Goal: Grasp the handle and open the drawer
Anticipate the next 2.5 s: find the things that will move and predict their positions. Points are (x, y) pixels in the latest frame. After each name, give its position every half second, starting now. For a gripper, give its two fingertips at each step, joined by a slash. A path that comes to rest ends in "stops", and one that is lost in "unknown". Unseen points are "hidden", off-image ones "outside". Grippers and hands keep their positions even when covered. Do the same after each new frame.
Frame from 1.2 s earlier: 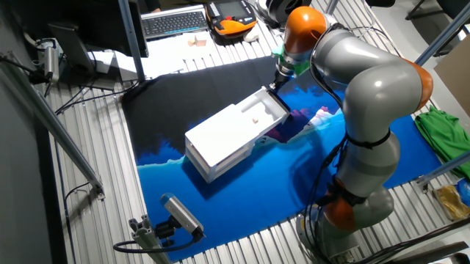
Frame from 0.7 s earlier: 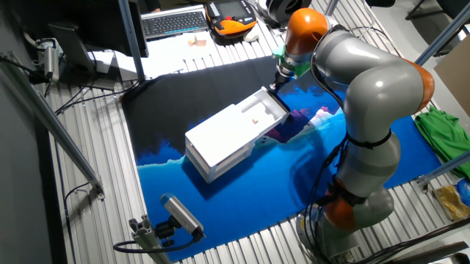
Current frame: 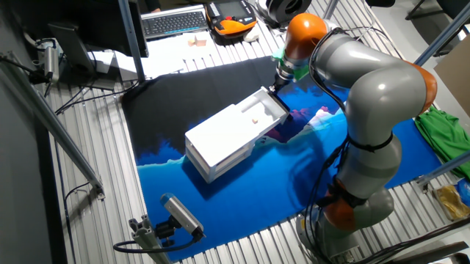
gripper: (272, 93)/(274, 92) (272, 94)/(275, 92) (272, 93)/(277, 90) (274, 91)/(278, 88) (280, 90)/(280, 90) (282, 90)/(282, 90)

